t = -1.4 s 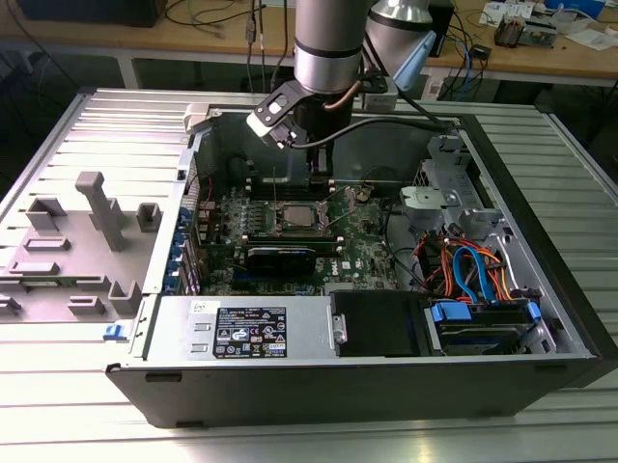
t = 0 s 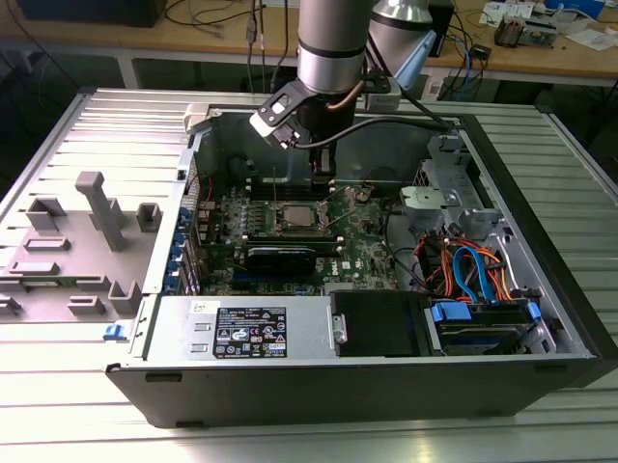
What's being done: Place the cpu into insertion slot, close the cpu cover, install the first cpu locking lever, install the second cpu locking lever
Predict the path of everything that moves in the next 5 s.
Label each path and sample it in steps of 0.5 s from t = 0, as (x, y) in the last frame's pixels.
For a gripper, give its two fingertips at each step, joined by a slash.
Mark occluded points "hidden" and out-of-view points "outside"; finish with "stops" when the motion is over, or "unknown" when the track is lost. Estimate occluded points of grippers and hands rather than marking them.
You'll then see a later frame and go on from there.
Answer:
gripper: (317, 191)/(317, 191) (318, 191)/(318, 191) (319, 191)/(319, 191) (319, 191)/(319, 191) (320, 191)/(320, 191) (320, 189)/(320, 188) (323, 188)/(323, 188) (329, 188)/(329, 188) (332, 188)/(332, 188) stops

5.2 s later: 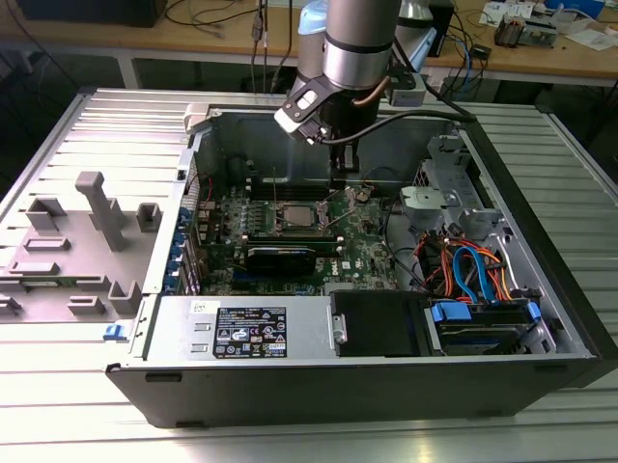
gripper: (336, 188)/(336, 188) (337, 188)/(337, 188) (338, 188)/(338, 188) (339, 188)/(339, 188) (339, 188)/(339, 188) (344, 189)/(344, 188) (366, 196)/(366, 195) (366, 202)/(366, 201) (363, 201)/(363, 201) stops

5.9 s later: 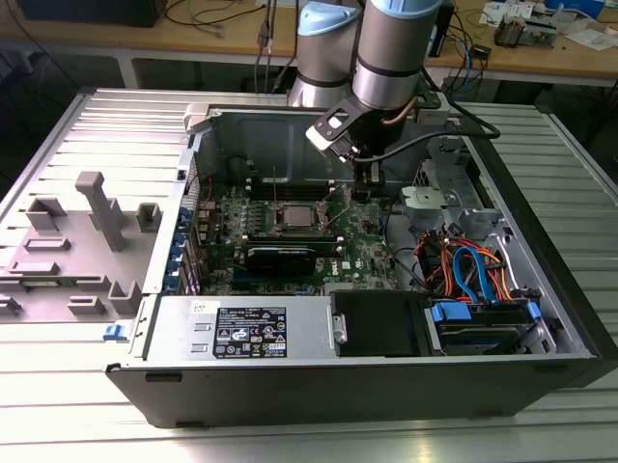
gripper: (357, 198)/(357, 198) (353, 198)/(353, 198) (349, 198)/(349, 197) (348, 198)/(348, 197) (347, 198)/(347, 197) (346, 198)/(346, 197) (343, 198)/(343, 197) stops

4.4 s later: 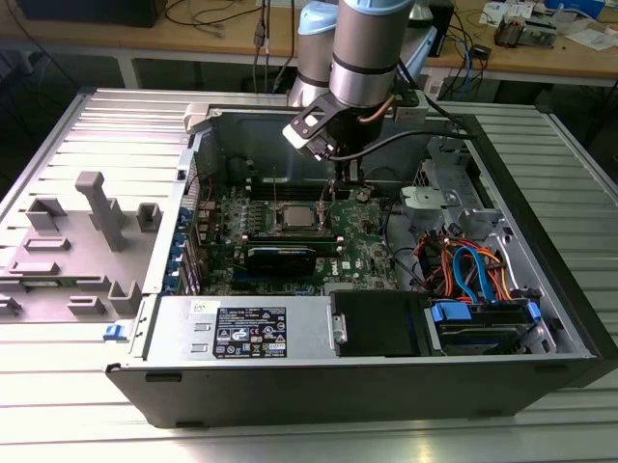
metal CPU cover frame: (325, 203) (325, 203) (324, 203) (324, 203) (324, 203) (323, 203) (322, 203) (318, 204) (310, 209) (303, 213) (299, 215)
gripper: (340, 198)/(340, 197) (339, 198)/(339, 197) (338, 198)/(338, 197) (337, 198)/(337, 197) (336, 198)/(336, 197) (335, 198)/(335, 197) (334, 198)/(334, 197) (333, 198)/(333, 197) (332, 198)/(332, 197) (331, 198)/(330, 197) (324, 199)/(324, 199)

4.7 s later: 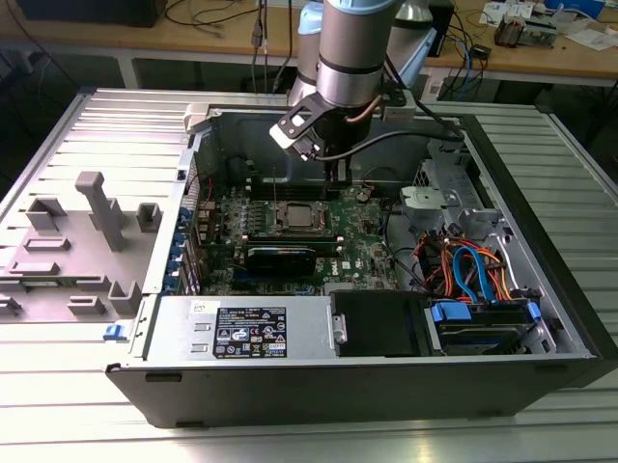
gripper: (329, 198)/(329, 198) (322, 199)/(322, 199) (315, 200)/(315, 200) (310, 201)/(310, 201) (306, 201)/(306, 201) (306, 201)/(306, 201) (306, 201)/(306, 201) (305, 202)/(305, 202) (300, 205)/(300, 205) (294, 209)/(294, 209) (286, 212)/(286, 212)

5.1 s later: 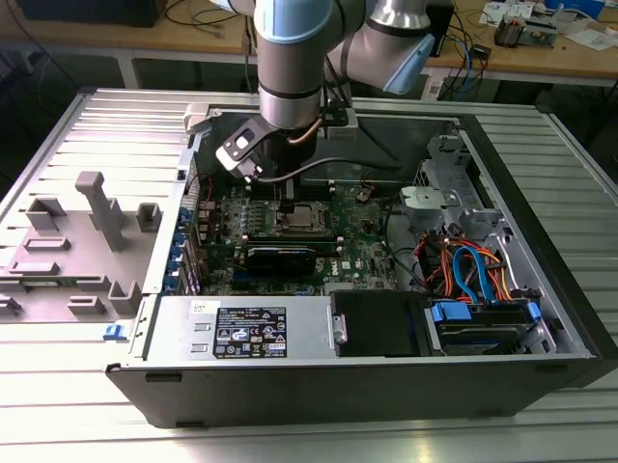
gripper: (285, 213)/(285, 213) (282, 216)/(282, 216) (282, 217)/(282, 217) (283, 214)/(283, 214) (293, 214)/(293, 214) (299, 214)/(299, 214) (299, 214)/(299, 214) (299, 214)/(299, 214) (299, 212)/(299, 212) (299, 207)/(299, 207) (300, 203)/(300, 202)

